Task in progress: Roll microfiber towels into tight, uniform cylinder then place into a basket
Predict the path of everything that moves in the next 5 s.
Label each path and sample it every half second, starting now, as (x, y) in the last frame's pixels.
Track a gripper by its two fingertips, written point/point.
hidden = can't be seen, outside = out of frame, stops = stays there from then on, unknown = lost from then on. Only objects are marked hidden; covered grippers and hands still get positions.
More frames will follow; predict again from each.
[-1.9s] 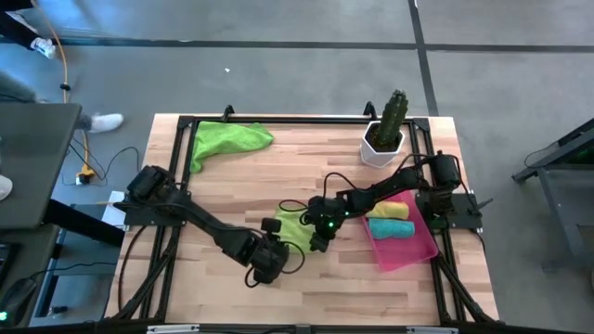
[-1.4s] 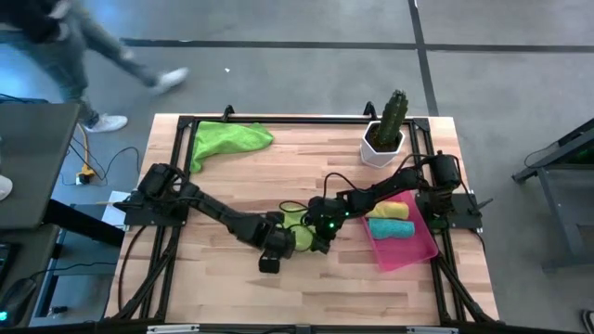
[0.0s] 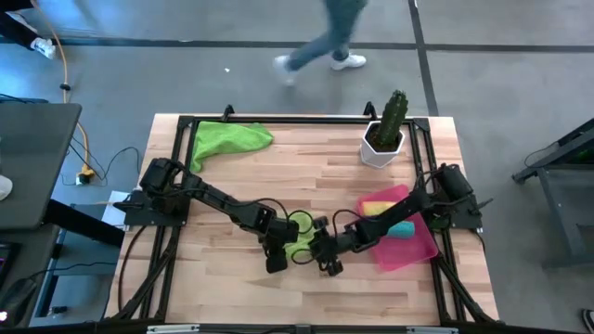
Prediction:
robot's left gripper: (280, 255)/(281, 260) (282, 260)/(283, 265) (282, 240)/(281, 251) (288, 244)/(287, 255) (290, 233)/(288, 243) (282, 261)/(282, 262) (278, 261)/(278, 262) (279, 260)/(280, 261) (280, 260)/(280, 262) (279, 259)/(280, 263) (274, 238)/(274, 247)
robot's right gripper: (311, 253)/(309, 244) (312, 252)/(311, 246) (315, 255)/(315, 254) (316, 246)/(316, 246) (316, 249)/(316, 248) (315, 246)/(315, 242) (318, 259)/(313, 250) (315, 259)/(311, 250) (309, 248)/(306, 239) (309, 244)/(309, 241) (314, 255)/(314, 255)

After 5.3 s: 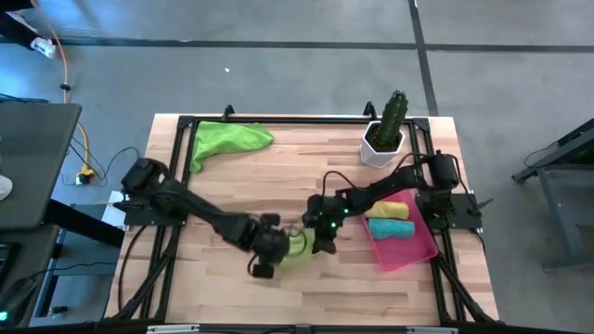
robot's left gripper: (280, 244)/(279, 254) (285, 243)/(285, 253) (284, 244)/(284, 255) (281, 249)/(281, 254) (279, 249)/(279, 250) (280, 248)/(280, 249) (278, 256)/(279, 257) (278, 256)/(278, 257) (278, 250)/(277, 256) (287, 254)/(286, 261) (285, 247)/(284, 254)
robot's right gripper: (315, 252)/(315, 252) (314, 246)/(314, 246) (314, 245)/(314, 245) (313, 246)/(313, 243) (316, 253)/(312, 246) (313, 248)/(310, 241) (311, 250)/(308, 237) (313, 247)/(313, 246) (320, 252)/(320, 252) (318, 247)/(318, 247) (318, 247)/(318, 247)

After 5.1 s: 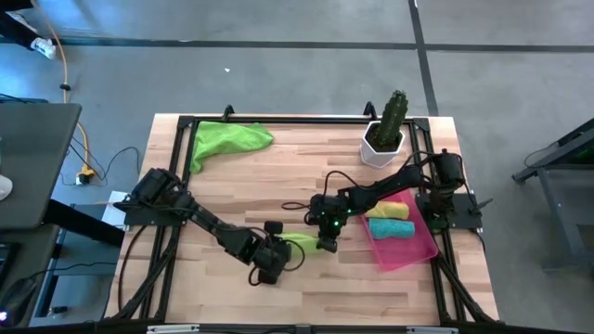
robot's left gripper: (285, 248)/(284, 255) (287, 251)/(287, 256) (282, 251)/(283, 263) (280, 260)/(280, 270) (283, 257)/(284, 265) (283, 260)/(284, 267) (281, 250)/(281, 259) (276, 246)/(275, 257) (287, 246)/(286, 257) (289, 235)/(288, 245) (282, 250)/(282, 260)

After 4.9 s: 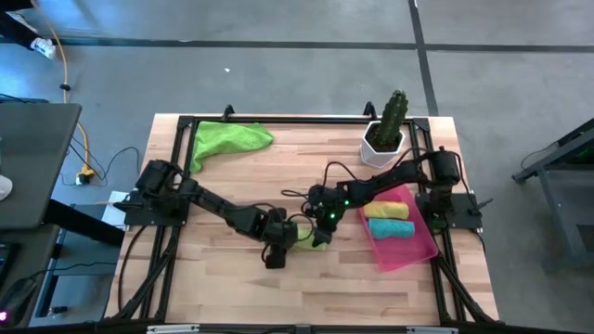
pale lime towel: (305, 240) (303, 253) (304, 252) (305, 249) (305, 247) (305, 246) (310, 243) (341, 237) (391, 236) (395, 247) (391, 247)
robot's left gripper: (285, 243)/(284, 253) (281, 254)/(282, 263) (285, 250)/(287, 258) (291, 250)/(294, 258) (293, 251)/(296, 258) (293, 253)/(295, 261) (290, 256)/(291, 264) (291, 248)/(291, 257) (298, 242)/(299, 253) stops
robot's right gripper: (313, 247)/(314, 244) (310, 244)/(307, 237) (311, 263)/(308, 255) (308, 262)/(306, 254) (310, 262)/(307, 247) (311, 254)/(310, 241) (315, 244)/(315, 243) (343, 231)/(343, 230) (400, 234)/(400, 234) (398, 245)/(398, 245) (396, 249)/(396, 243)

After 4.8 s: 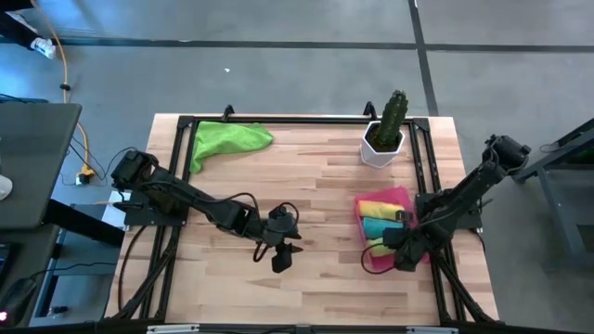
bright green towel: (227, 141) (227, 141) (227, 141) (227, 142) (230, 144) (255, 165) (281, 192) (290, 208) (295, 220) (300, 233) (298, 232)
robot's left gripper: (301, 240)/(303, 250) (302, 236)/(303, 247) (277, 165)/(283, 174) (240, 130)/(249, 133) (247, 144)/(255, 147) (271, 174)/(277, 180) (305, 216)/(305, 226) (314, 209)/(317, 219) (304, 209)/(309, 217) (306, 249)/(306, 260) (311, 250)/(310, 262)
robot's right gripper: (391, 244)/(391, 244) (394, 256)/(395, 242) (359, 223)/(365, 208) (348, 196)/(359, 184) (346, 191)/(356, 179) (345, 195)/(354, 183) (347, 225)/(352, 212) (348, 230)/(353, 216) (348, 230)/(353, 216) (348, 230)/(352, 216) (336, 232)/(340, 219)

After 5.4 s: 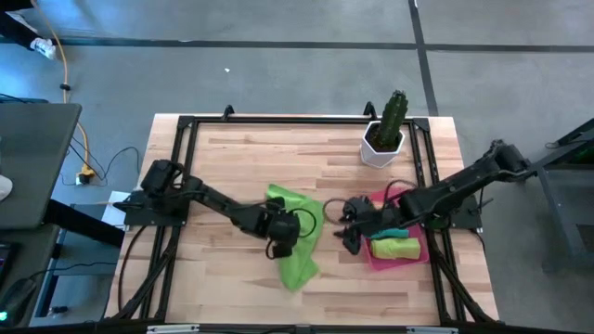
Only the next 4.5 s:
bright green towel: (296, 232) (294, 222) (292, 212) stops
yellow rolled towel: (381, 210) (381, 210) (381, 210) (375, 207) (371, 207) (369, 208) hidden hidden hidden hidden
robot's left gripper: (290, 222)/(292, 232) (288, 216)/(292, 225) (280, 211)/(286, 219) stops
robot's right gripper: (333, 233)/(338, 220) (324, 257)/(330, 246) (324, 245)/(331, 235) (320, 241)/(328, 232) (321, 245)/(328, 235) (318, 241)/(324, 230) (317, 241)/(321, 228) (320, 238)/(324, 226) (319, 241)/(320, 226) (323, 243)/(323, 229)

